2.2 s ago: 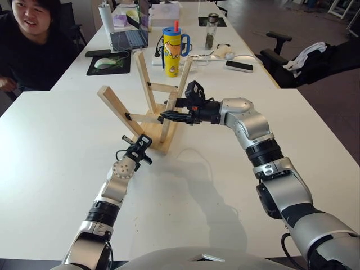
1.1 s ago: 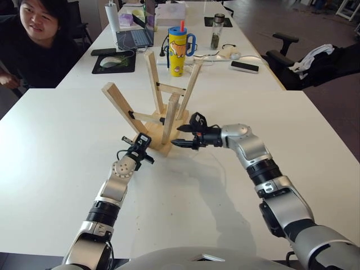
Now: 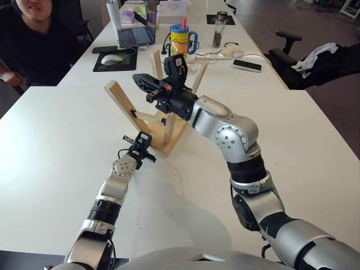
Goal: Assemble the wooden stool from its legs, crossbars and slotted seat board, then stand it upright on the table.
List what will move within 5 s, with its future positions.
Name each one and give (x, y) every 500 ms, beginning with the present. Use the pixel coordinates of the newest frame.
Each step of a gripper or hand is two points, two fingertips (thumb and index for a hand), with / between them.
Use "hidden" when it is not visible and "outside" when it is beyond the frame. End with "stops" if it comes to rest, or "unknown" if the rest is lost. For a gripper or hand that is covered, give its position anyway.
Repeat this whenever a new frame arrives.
wooden stool: (161, 110) (162, 110) (162, 110) (162, 110) (160, 107) (156, 100) (157, 100) (157, 102) (157, 103) (158, 106) (163, 110)
left gripper: (144, 140)/(150, 143) (144, 140)/(150, 143) (145, 139)/(151, 142) (144, 139)/(150, 142) (136, 136)/(142, 137) (118, 129)/(122, 125) (101, 78)/(106, 75) (108, 91)/(112, 90) (115, 105)/(119, 104) (120, 117)/(125, 117) (123, 127)/(128, 127)
right gripper: (138, 75)/(133, 76) (174, 0)/(168, 0) (201, 28)/(195, 27) (174, 87)/(168, 88) (169, 119)/(164, 120) (197, 109)/(193, 109) (241, 75)/(237, 73) (219, 79)/(215, 79) (196, 83)/(192, 85) (181, 86)/(177, 89) (196, 86)/(192, 89)
human hand: (20, 76)/(23, 81) (22, 75)/(25, 80) (24, 75)/(26, 80) (23, 77)/(26, 82) (21, 77)/(24, 82) (17, 74)/(20, 79) (13, 76)/(16, 81) (13, 76)/(16, 81) stops

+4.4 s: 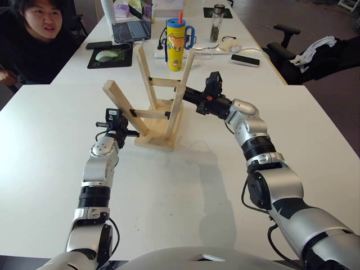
wooden stool: (157, 105) (162, 109) (168, 114) (173, 119) (177, 124) (180, 125) (181, 123) (182, 121) stops
left gripper: (120, 115)/(124, 115) (122, 125)/(127, 125) (125, 134)/(130, 136) (127, 143)/(133, 146) (133, 139)/(139, 142) (130, 139)/(135, 141) (131, 142)/(135, 144) (136, 145)/(139, 147) (141, 147)/(143, 151) (142, 150)/(143, 153) (139, 150)/(141, 153)
right gripper: (178, 86)/(174, 89) (193, 86)/(189, 89) (207, 86)/(203, 88) (222, 87)/(218, 88) (210, 105)/(206, 106) (237, 107)/(233, 107) (249, 112)/(246, 112) (237, 128)/(235, 131) (224, 145)/(223, 149) (227, 146)/(226, 151) (229, 143)/(228, 147)

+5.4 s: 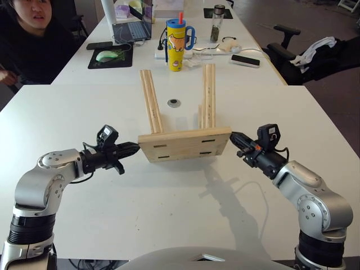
wooden stool: (182, 125) (178, 129) (178, 129) (178, 129) (177, 129) (181, 128) (189, 127) (187, 129) (186, 131) (181, 133) (183, 133)
left gripper: (138, 144)/(140, 148) (122, 154)/(128, 163) (131, 141)/(137, 155) (138, 139)/(147, 156) (136, 139)/(144, 153) (135, 133)/(140, 139) (133, 122)/(136, 120) (137, 114)/(142, 105) (133, 103)/(128, 88) (110, 187)/(111, 182) (165, 196)/(164, 206)
right gripper: (232, 132)/(229, 137) (242, 159)/(235, 165) (228, 157)/(222, 172) (217, 145)/(211, 160) (215, 148)/(210, 159) (229, 137)/(224, 141) (253, 115)/(250, 112) (244, 123)/(240, 114) (244, 121)/(247, 109) (251, 207)/(249, 203) (201, 191)/(200, 195)

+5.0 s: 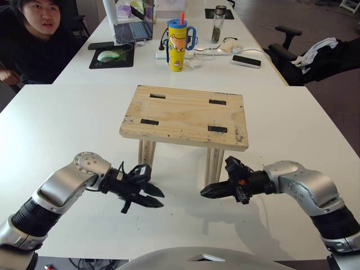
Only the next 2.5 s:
wooden stool: (183, 133) (181, 83) (177, 73) stops
left gripper: (165, 196)/(164, 206) (157, 121)/(156, 130) (137, 116)/(142, 119) (123, 114)/(128, 112) (123, 104)/(128, 101) (125, 97)/(129, 94)
right gripper: (201, 191)/(200, 195) (200, 115)/(197, 119) (232, 96)/(226, 99) (242, 102)/(237, 101) stops
human hand: (17, 74)/(20, 79) (13, 75)/(16, 80) (15, 74)/(18, 79) (38, 69)/(41, 74) (76, 65)/(81, 63) (101, 62)/(107, 55)

